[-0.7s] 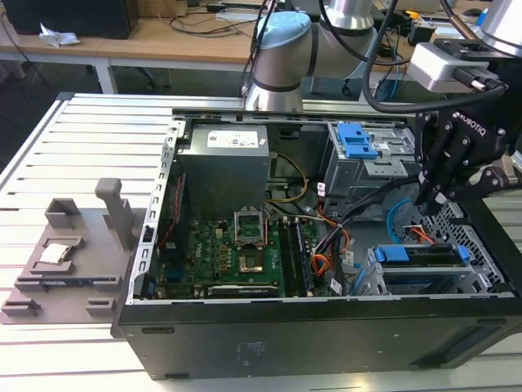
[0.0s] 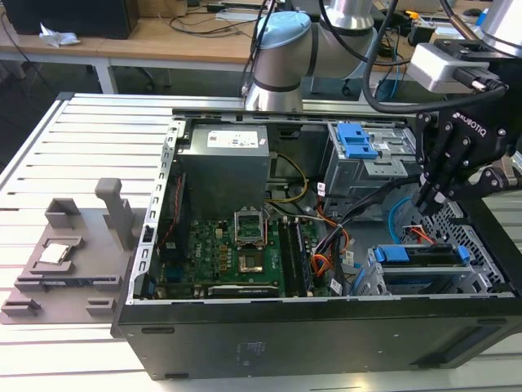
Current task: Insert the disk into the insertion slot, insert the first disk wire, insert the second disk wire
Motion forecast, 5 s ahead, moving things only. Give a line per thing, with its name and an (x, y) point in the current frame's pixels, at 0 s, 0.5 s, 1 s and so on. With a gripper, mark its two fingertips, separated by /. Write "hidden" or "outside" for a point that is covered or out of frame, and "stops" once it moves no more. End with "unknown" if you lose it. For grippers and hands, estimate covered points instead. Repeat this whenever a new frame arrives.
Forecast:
blue SATA cable: (395, 215) (397, 219) (399, 223) stops
gripper: (424, 206)/(427, 210) (430, 227)/(433, 231) (430, 234)/(433, 238) (427, 237)/(430, 242) (424, 242)/(427, 246) stops

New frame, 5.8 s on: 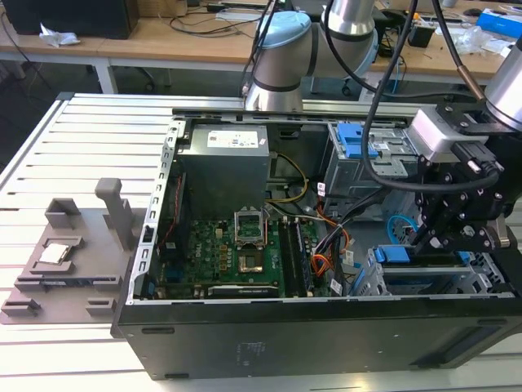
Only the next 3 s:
gripper: (419, 245)/(422, 249) (420, 245)/(422, 250) (420, 245)/(422, 250) (418, 243)/(424, 252) (425, 226)/(431, 236) (435, 214)/(435, 214) (435, 213)/(436, 214)

